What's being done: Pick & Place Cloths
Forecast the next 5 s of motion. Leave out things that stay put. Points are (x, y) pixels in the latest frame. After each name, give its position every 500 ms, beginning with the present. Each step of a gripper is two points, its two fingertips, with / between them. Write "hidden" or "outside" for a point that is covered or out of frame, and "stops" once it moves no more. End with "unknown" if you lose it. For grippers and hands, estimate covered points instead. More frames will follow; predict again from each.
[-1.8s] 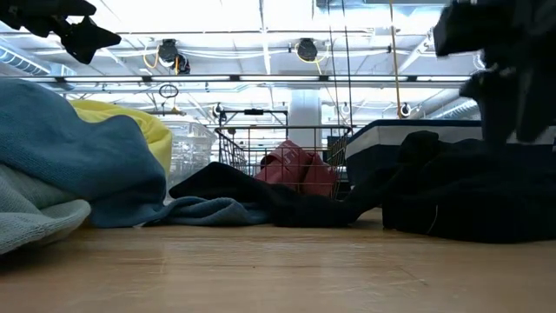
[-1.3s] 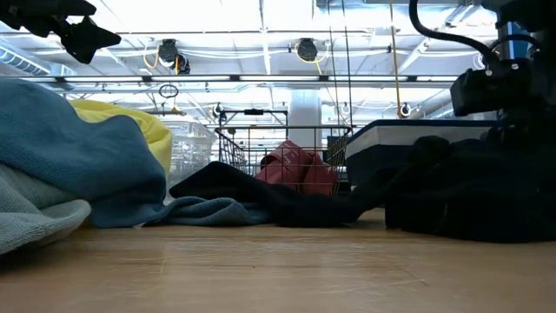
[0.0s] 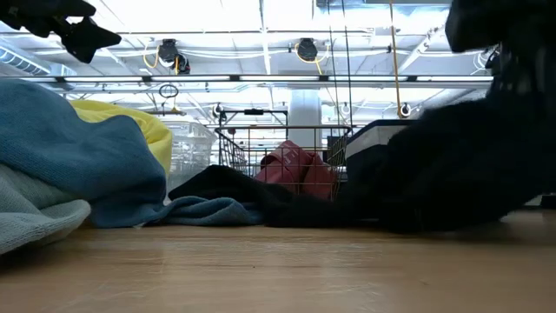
black garment with white tag: (469, 161) (431, 97) (393, 34) (350, 8) (304, 6) (288, 9) (290, 22) (279, 61) (278, 98) (278, 132) (280, 158)
robot's left gripper: (121, 41)/(95, 15) (122, 40)/(96, 16) (128, 56)/(103, 35) (132, 65)/(107, 45) stops
robot's right gripper: (554, 122)/(553, 123) outside outside outside outside outside outside (288, 33)/(288, 33) (287, 67)/(287, 67) (284, 114)/(284, 114) (293, 144)/(293, 141)

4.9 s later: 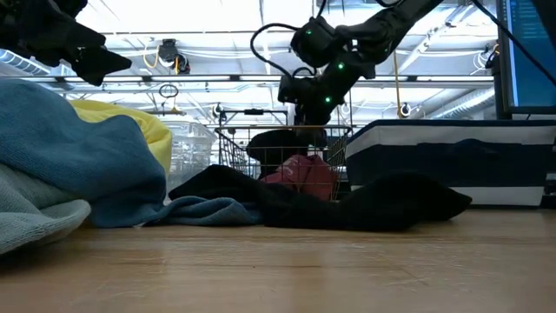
long black sock: (320, 200) (320, 200) (320, 200) (320, 201) (321, 202) (321, 203) (323, 202) (321, 168) (318, 111) (314, 55) (298, 38)
robot's left gripper: (130, 64)/(103, 43) (130, 63)/(103, 40) (128, 59)/(98, 35) (127, 60)/(97, 35) (126, 60)/(97, 34) (125, 59)/(93, 31) (126, 48)/(94, 16) (135, 20)/outside (169, 7)/outside outside outside
robot's right gripper: (290, 142)/(290, 140) (294, 138)/(297, 132) (298, 87)/(299, 92) (349, 79)/(327, 89) (397, 172)/(361, 167) (405, 211)/(373, 205) (398, 232)/(395, 231) (361, 136)/(360, 136) outside outside outside

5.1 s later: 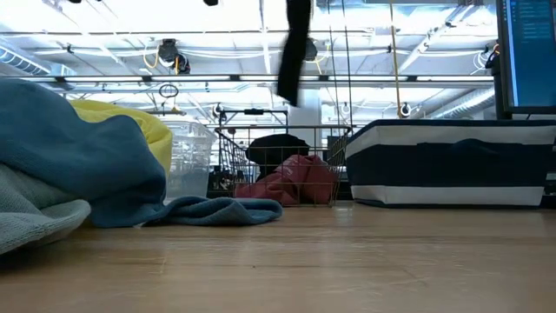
long black sock: (295, 37) (298, 33) (305, 33) (314, 37) (314, 37) (283, 37) (230, 41) (191, 66) (162, 104) (156, 126) (156, 145)
robot's left gripper: outside outside outside outside outside outside outside (192, 30)/(192, 30) (164, 69)/(164, 69) (167, 100)/(167, 100) (159, 127)/(159, 127)

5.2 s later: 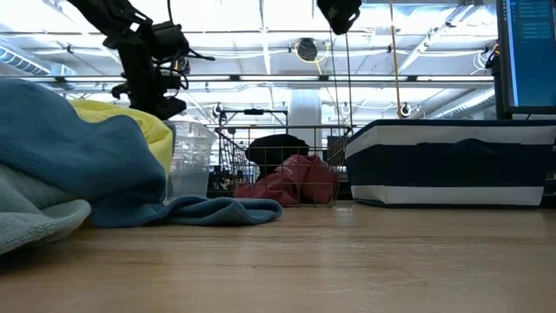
long black sock: (156, 152) (161, 161) (172, 185) stops
blue towel: (104, 163) (104, 163) (104, 163) (104, 163) (104, 163) (104, 163) (104, 163) (107, 164) (127, 121) (180, 51) (242, 47)
yellow cloth: (91, 156) (91, 156) (91, 156) (91, 156) (91, 156) (91, 156) (91, 156) (92, 156) (95, 156) (102, 156) (108, 156)
robot's left gripper: (157, 130)/(158, 131) (153, 137)/(159, 139) (150, 130)/(164, 131) (160, 77)/(172, 70) (167, 51)/(173, 37) (167, 50)/(173, 36) (167, 51)/(173, 37) (168, 50)/(173, 35) (172, 38)/(171, 17) (206, 16)/outside outside
robot's right gripper: outside outside outside outside (246, 88)/(228, 95) (237, 162)/(228, 157) (244, 223)/(238, 213) (251, 234)/(249, 231) (257, 121)/(257, 121) outside outside

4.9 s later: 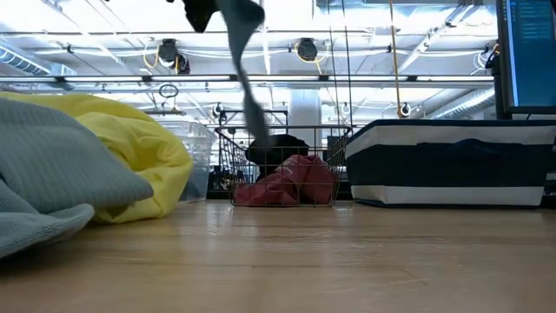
blue towel: (244, 45) (234, 54) (267, 59) (261, 47) (268, 61) (244, 56) (207, 51) (176, 90) (168, 123) (169, 140) (171, 153)
robot's left gripper: outside outside (268, 22)/outside outside (257, 4)/(257, 4) outside (210, 11)/(210, 10) (183, 61)/(183, 61) (172, 102)/(172, 102) (168, 118)/(168, 118) (166, 137)/(166, 137)
robot's right gripper: outside outside outside outside outside (329, 43)/(326, 40) (347, 37)/(340, 36) (363, 41)/(353, 42) stops

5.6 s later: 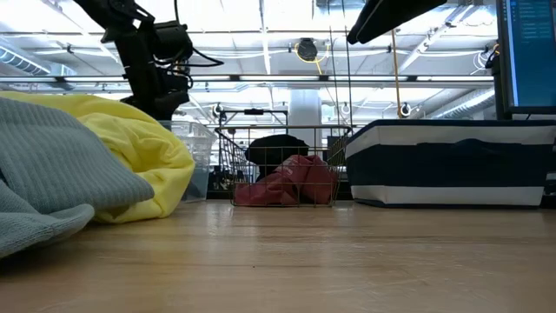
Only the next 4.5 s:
grey towel: (50, 177) (50, 177) (50, 177) (50, 177) (50, 177) (50, 177) (50, 177) (51, 180) (56, 175) (63, 163)
robot's left gripper: (163, 139)/(169, 140) (168, 103)/(178, 93) (170, 35)/(170, 14) (158, 9)/outside (106, 89)/(88, 58) (78, 132)/(65, 115) (55, 132)/(43, 114) (26, 169)/(0, 158) (31, 150)/(18, 140) (75, 70)/(74, 68)
robot's right gripper: (361, 40)/(352, 41) (359, 32)/(349, 36) outside (323, 21)/(299, 32) (332, 35)/(306, 43) stops

